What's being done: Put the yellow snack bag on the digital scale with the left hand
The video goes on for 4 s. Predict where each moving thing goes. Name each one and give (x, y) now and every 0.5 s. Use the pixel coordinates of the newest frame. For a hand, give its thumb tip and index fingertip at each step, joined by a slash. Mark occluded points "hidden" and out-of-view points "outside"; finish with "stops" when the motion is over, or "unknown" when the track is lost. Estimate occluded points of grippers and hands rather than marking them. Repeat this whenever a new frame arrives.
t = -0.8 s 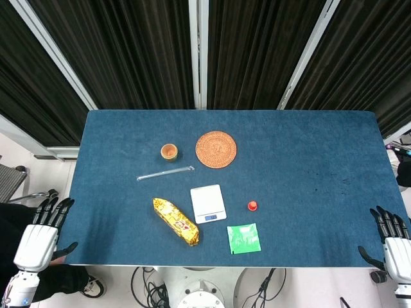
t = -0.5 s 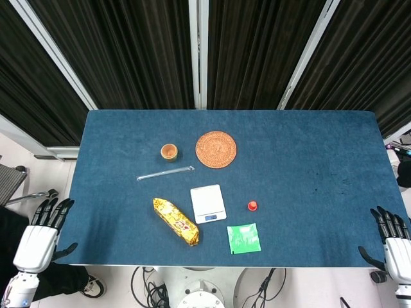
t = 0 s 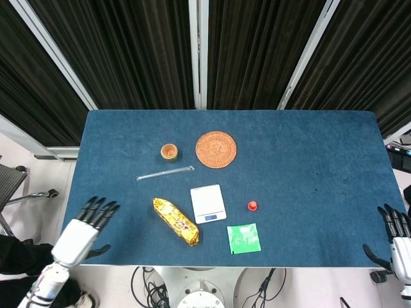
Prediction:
yellow snack bag: (176, 221) (176, 221) (176, 221) (176, 221) (192, 209) (206, 199) (210, 199) stops
left robot hand: (109, 246)/(119, 205) (151, 242)/(172, 208) (169, 237)/(189, 212) (170, 231)/(186, 213) (185, 217)/(199, 200) (200, 208)/(213, 190) (204, 207)/(221, 183) (160, 212)/(174, 179) (116, 216)/(124, 180)

